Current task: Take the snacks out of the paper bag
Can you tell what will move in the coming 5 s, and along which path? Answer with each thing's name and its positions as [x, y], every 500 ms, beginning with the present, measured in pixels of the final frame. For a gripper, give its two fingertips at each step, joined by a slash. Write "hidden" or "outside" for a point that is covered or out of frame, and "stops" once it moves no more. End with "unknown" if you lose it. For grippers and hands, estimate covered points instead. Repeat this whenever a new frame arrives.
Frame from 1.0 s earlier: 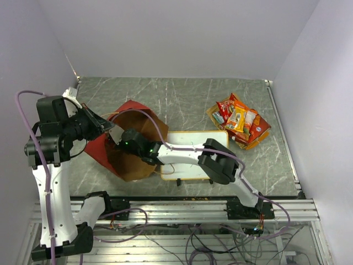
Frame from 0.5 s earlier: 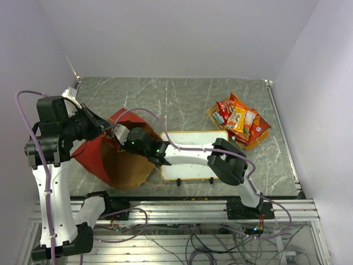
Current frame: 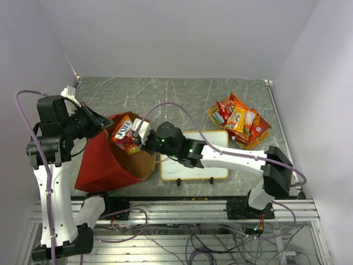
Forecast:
red paper bag: [114, 155] [121, 151] [115, 145] [102, 147] [97, 147] [87, 149] stops
Fox's candy packet: [126, 135] [138, 122] [152, 101] [166, 86] [171, 82] [169, 85] [168, 86] [182, 80] [236, 90] [254, 102] [253, 111]
robot's left gripper: [112, 121]/[112, 121] [115, 110]/[115, 110] [92, 122]/[92, 122] [61, 153]/[61, 153] [41, 166]/[48, 154] [33, 171]/[38, 163] [22, 183]/[32, 157] [28, 145]/[44, 123] [51, 121]/[72, 107] [72, 116]/[93, 107] [84, 118]/[104, 112]
robot's right gripper: [135, 140]/[135, 139] [148, 128]/[149, 127] [159, 109]/[160, 108] [175, 92]/[175, 91] [178, 90]/[179, 90] [176, 94]/[176, 93] [174, 94]/[175, 94] [180, 90]/[181, 89] [240, 95]/[240, 95] [265, 112]/[265, 112] [256, 119]/[257, 119]

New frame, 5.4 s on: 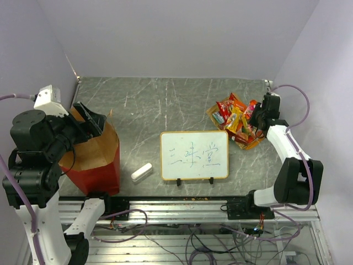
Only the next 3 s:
robot's right gripper: [251, 119]/[255, 121] [249, 118]/[262, 122] [246, 112]/[265, 117] [207, 101]/[228, 104] [234, 92]/[253, 97] [253, 103]/[272, 110] [259, 104]/[279, 111]

